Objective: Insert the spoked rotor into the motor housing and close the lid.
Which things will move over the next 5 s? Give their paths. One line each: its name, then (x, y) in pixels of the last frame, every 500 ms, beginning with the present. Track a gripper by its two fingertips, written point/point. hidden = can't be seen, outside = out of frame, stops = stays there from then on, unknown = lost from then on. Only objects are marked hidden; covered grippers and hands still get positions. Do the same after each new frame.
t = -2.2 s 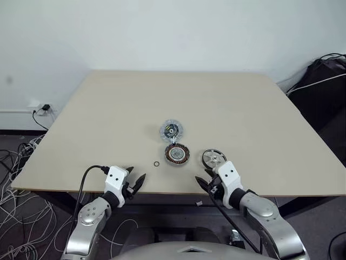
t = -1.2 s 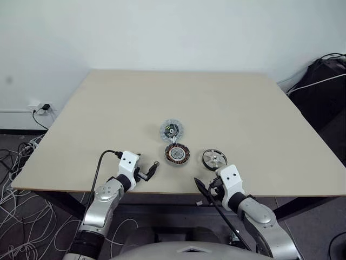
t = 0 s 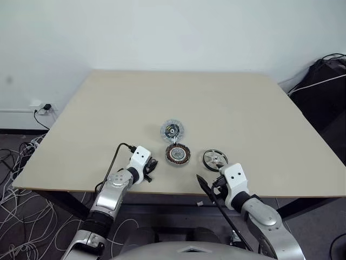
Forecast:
small black ring: (156, 163) (159, 152) (172, 149) (178, 152) (177, 153) (177, 153) (177, 153) hidden hidden hidden (174, 153)
left gripper: (155, 160)/(158, 161) (156, 149)/(160, 151) (170, 146)/(173, 149) (177, 148)/(180, 152) (173, 145)/(187, 157) (171, 137)/(177, 142) (139, 151)/(142, 151) (139, 159)/(142, 159) (141, 161)/(144, 162) (144, 164)/(147, 164) (144, 164)/(147, 164)
right gripper: (196, 174)/(217, 165) (196, 174)/(217, 165) (195, 173)/(216, 163) (196, 172)/(216, 163) (196, 172)/(216, 163) (194, 170)/(214, 160) (184, 164)/(201, 155) (169, 155)/(176, 150) (170, 152)/(174, 150) (170, 152)/(174, 150) (175, 156)/(178, 153)

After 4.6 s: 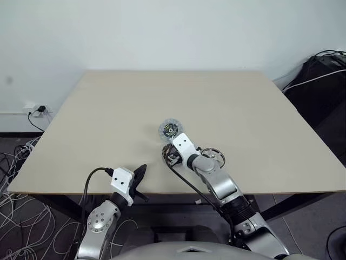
spoked metal rotor: (212, 159) (212, 159) (212, 159) (212, 159) (213, 159) (214, 159) (213, 159) (213, 159) (213, 159) (212, 159) (208, 152)
right gripper: (170, 152)/(174, 150) (176, 157)/(179, 153) (169, 149)/(172, 146) (171, 152)/(175, 149) (183, 153)/(188, 149) (205, 147)/(216, 142) (218, 158)/(224, 160) (215, 157)/(220, 160) (211, 156)/(216, 161) (208, 155)/(211, 161) (209, 154)/(211, 158)

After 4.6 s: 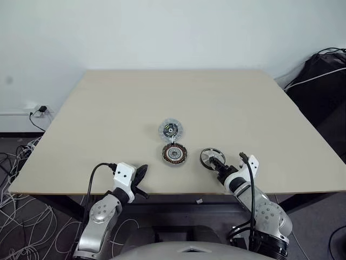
spoked metal rotor: (212, 159) (207, 151) (197, 144) (178, 148) (172, 151) (171, 152) (168, 154) stops
right gripper: (210, 158)/(212, 161) (209, 153)/(211, 157) (202, 148)/(204, 152) (182, 152)/(185, 156) (175, 154)/(178, 158) (174, 154)/(177, 158) (176, 145)/(180, 155) (170, 144)/(177, 156) (163, 150)/(172, 159) (167, 151)/(174, 157) (172, 146)/(177, 157)

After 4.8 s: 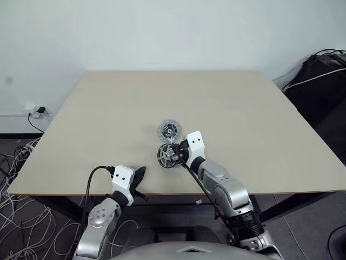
right gripper: (172, 146)/(177, 157) (172, 146)/(177, 157) (172, 147)/(177, 157) (175, 146)/(178, 157) (178, 147)/(178, 157) (178, 144)/(180, 155) (179, 140)/(181, 153) (175, 141)/(182, 150) (170, 154)/(178, 155) stops

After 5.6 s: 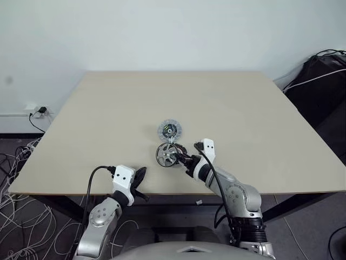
spoked metal rotor: (167, 154) (170, 153) (173, 152) (174, 152) (174, 153) stops
right gripper: (174, 154)/(177, 158) (179, 153)/(182, 158) (182, 153)/(185, 158) (184, 152)/(187, 158) (180, 150)/(184, 157) (176, 148)/(182, 154) (173, 151)/(178, 149) (178, 157)/(180, 146) (175, 170)/(177, 148) (176, 172)/(180, 148) (179, 166)/(180, 147)

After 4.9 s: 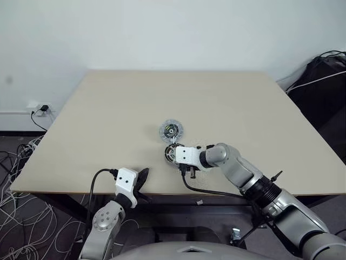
spoked metal rotor: (176, 154) (177, 153) (187, 156) (183, 157) (179, 157) (178, 156) (182, 157) stops
motor housing with copper coils: (176, 155) (177, 155) (187, 157) (183, 158) (179, 158) (178, 157) (182, 158) stops
round lid with circuit board: (171, 131) (177, 130) (199, 136) (199, 138) (200, 140) (198, 140) (203, 142) (204, 142) (204, 143) (207, 145) (207, 145)
right gripper: (179, 167)/(180, 147) (179, 165)/(181, 146) (181, 165)/(189, 148) (171, 159)/(181, 148) (160, 154)/(174, 148) (165, 165)/(173, 148) (174, 173)/(182, 149) (181, 174)/(185, 150) (182, 168)/(185, 148) (178, 164)/(185, 147) (169, 166)/(177, 148)

